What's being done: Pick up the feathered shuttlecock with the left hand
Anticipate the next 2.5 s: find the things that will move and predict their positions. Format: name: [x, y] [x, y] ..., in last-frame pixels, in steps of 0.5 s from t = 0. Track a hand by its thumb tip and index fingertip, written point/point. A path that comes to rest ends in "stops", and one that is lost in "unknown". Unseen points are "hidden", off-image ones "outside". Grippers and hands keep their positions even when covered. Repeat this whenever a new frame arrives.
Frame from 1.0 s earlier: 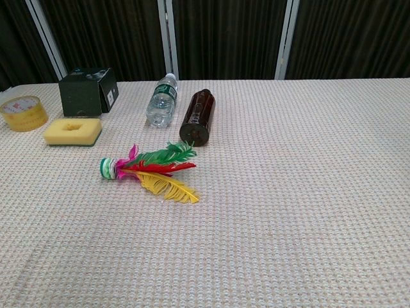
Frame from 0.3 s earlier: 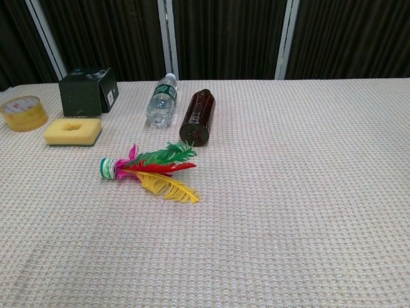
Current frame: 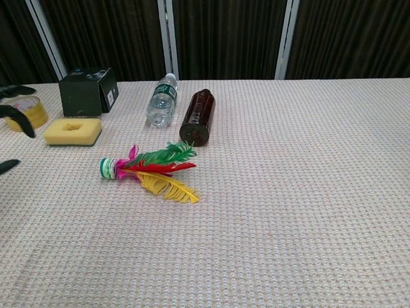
colorful feathered shuttlecock: [152, 171] [152, 171] [152, 171] [152, 171] [134, 154] [92, 140]
left robot hand: [19, 161]/[33, 136] [132, 176]/[145, 150] [166, 180]/[178, 154] [190, 177]/[189, 168] [156, 156]/[154, 147] [65, 140]/[61, 134]

